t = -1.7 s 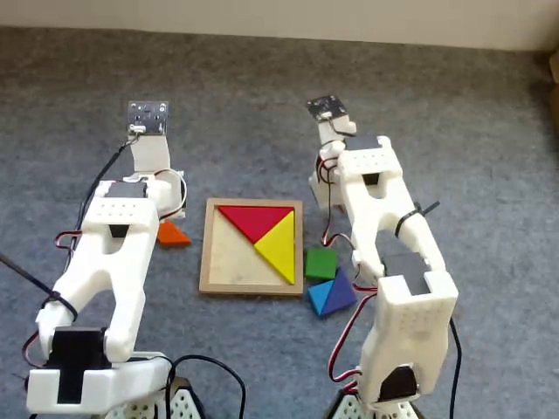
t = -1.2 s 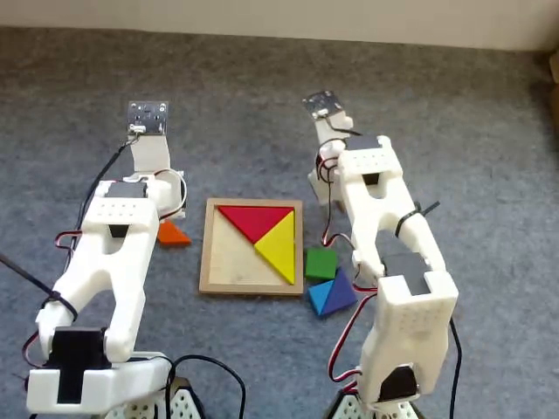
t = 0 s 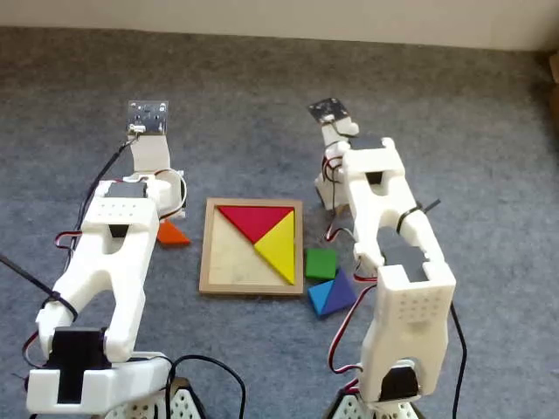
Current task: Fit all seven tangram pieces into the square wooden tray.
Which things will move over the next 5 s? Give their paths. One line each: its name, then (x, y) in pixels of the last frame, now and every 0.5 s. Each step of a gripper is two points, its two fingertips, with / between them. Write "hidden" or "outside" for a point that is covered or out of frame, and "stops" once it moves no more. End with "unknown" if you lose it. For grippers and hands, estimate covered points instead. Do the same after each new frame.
large red triangle: (255, 220) (255, 220) (255, 220) (255, 220) (255, 220) (255, 220) (255, 220) (255, 220) (255, 220) (257, 219) (266, 215)
small brown triangle: (346, 209) (347, 212) (348, 214) hidden hidden hidden (229, 229) (223, 225) (222, 224) (224, 222) (230, 216)
left gripper: (150, 217)/(161, 216) (150, 217)/(161, 216) (150, 217)/(161, 216) (148, 217)/(159, 216) (137, 217)/(148, 215) (129, 218)/(140, 215) stops
right gripper: (336, 217)/(359, 205) (336, 221)/(358, 209) (333, 223)/(354, 212) (319, 229)/(339, 218) (284, 255)/(302, 242) (251, 256)/(269, 243) (228, 242)/(247, 232) (216, 237)/(238, 229) (214, 241)/(236, 234) (216, 240)/(238, 233) (216, 232)/(237, 225)

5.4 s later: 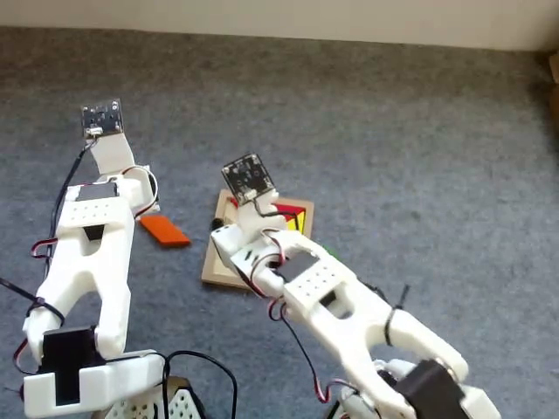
small brown triangle: (230, 216) (231, 224) (233, 232) (233, 232) (229, 222) stops
right gripper: (216, 222)/(237, 216) (224, 233)/(242, 226) (233, 244)/(247, 236) (231, 253)/(245, 246) (221, 238)/(236, 230) (228, 216)/(240, 210) (270, 206)/(280, 202) (306, 221)/(318, 218) (312, 235)/(325, 233) (311, 247)/(325, 245) (312, 257)/(326, 254)

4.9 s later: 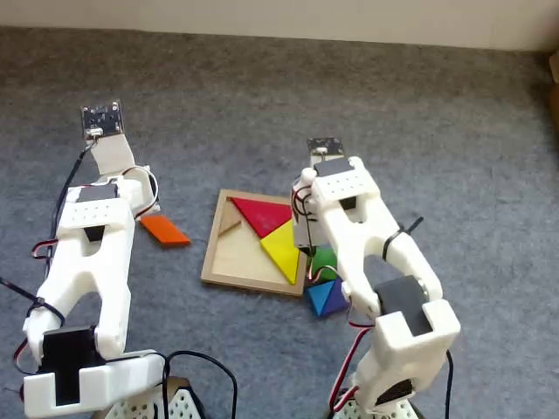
green square: (324, 264) (326, 267) (329, 269) (330, 270) (330, 270) (329, 270) (328, 271) (329, 272) (331, 274) (332, 277) (332, 280)
small blue triangle: (320, 296) (319, 298) (318, 299) (317, 300) (317, 300) (317, 300) (317, 300) (317, 300) (317, 301) (316, 303) (311, 307)
right gripper: (311, 257)/(325, 254) (316, 257)/(331, 254) (322, 257)/(337, 253) (325, 256)/(342, 251) (327, 263)/(345, 256) (327, 279)/(345, 268) (322, 282)/(341, 270) (319, 286)/(342, 271) (317, 288)/(344, 272) (313, 290)/(346, 275) (313, 284)/(348, 271)

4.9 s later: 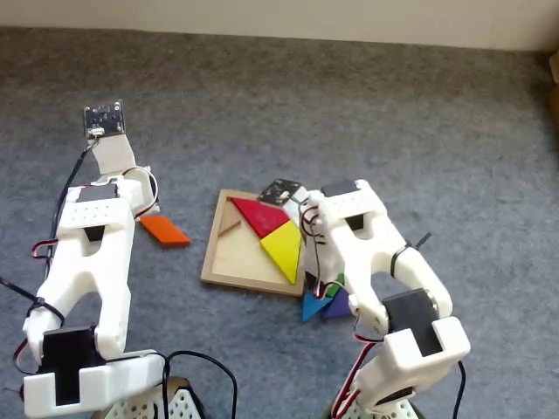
green square: (333, 280) (327, 281) (324, 281) (324, 282) (324, 281) (326, 281) (333, 289) (333, 288) (328, 278) (324, 271) hidden
small blue triangle: (313, 305) (302, 318) (298, 323) stops
purple triangle: (341, 306) (345, 306) (345, 307) (344, 309) (344, 310) (345, 310) (350, 312) (351, 312) (353, 312) (354, 312) hidden
left gripper: (129, 218)/(140, 215) (129, 218)/(140, 215) (129, 218)/(140, 215) (129, 218)/(140, 215) (129, 218)/(140, 215) (129, 218)/(140, 215) (129, 218)/(140, 215) (129, 218)/(140, 215) (129, 218)/(140, 215) (126, 219)/(137, 215) (118, 220)/(129, 216)
right gripper: (313, 287)/(348, 274) (316, 272)/(348, 257) (315, 281)/(346, 266) (313, 294)/(344, 279) (312, 294)/(343, 278) (313, 293)/(342, 278) (317, 298)/(346, 287) (317, 296)/(346, 285) (312, 285)/(341, 272) (296, 272)/(324, 258) (264, 259)/(292, 244)

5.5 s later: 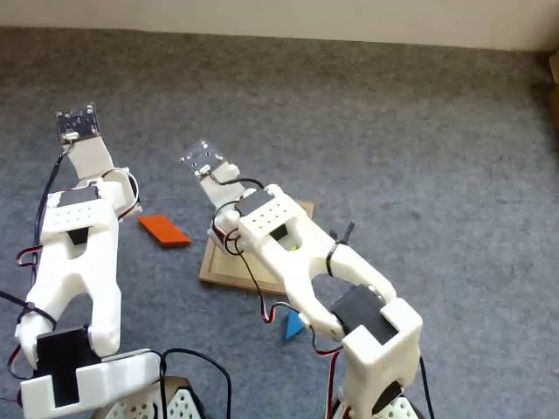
square wooden tray: (257, 242) (261, 239) (266, 235) stops
large yellow triangle: (282, 245) hidden hidden (293, 242) stops
green square: hidden hidden (248, 238) hidden (251, 229) stops
left gripper: (110, 221)/(121, 217) (110, 221)/(121, 217) (110, 221)/(121, 217) (110, 221)/(121, 217) (110, 221)/(121, 217) (110, 221)/(121, 217) (114, 220)/(133, 215) (121, 219)/(154, 212) (128, 218)/(175, 208) (135, 221)/(179, 213) (141, 224)/(180, 219)
right gripper: (232, 246)/(259, 230) (233, 245)/(260, 228) (233, 244)/(261, 227) (234, 246)/(262, 228) (240, 244)/(267, 225) (251, 239)/(277, 220) (275, 226)/(297, 212) (307, 208)/(323, 200) (339, 190)/(349, 188) (345, 186)/(355, 185) (345, 186)/(355, 185)

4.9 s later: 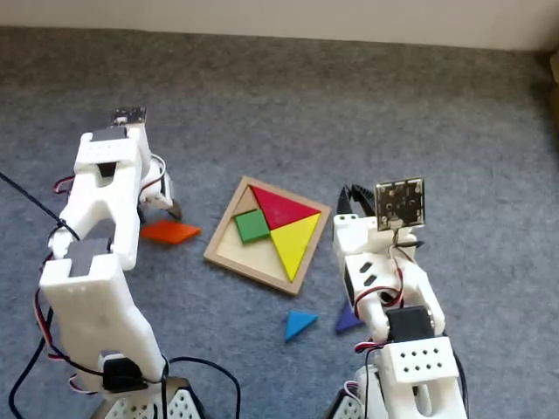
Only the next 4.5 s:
left gripper: (141, 223)/(180, 218) (139, 228)/(180, 222) (154, 243)/(194, 223) (158, 248)/(196, 225) (158, 246)/(191, 225) (156, 234)/(173, 220) (158, 234)/(173, 226) (177, 241)/(192, 238) (196, 249)/(210, 251) (208, 253)/(221, 258)
right gripper: (345, 186)/(355, 185) (345, 186)/(355, 185) (345, 186)/(355, 185) (345, 189)/(354, 189) (344, 193)/(354, 192) (344, 193)/(354, 192) (347, 192)/(356, 191) (360, 186)/(369, 186) (373, 181)/(382, 181) (381, 177)/(390, 178)

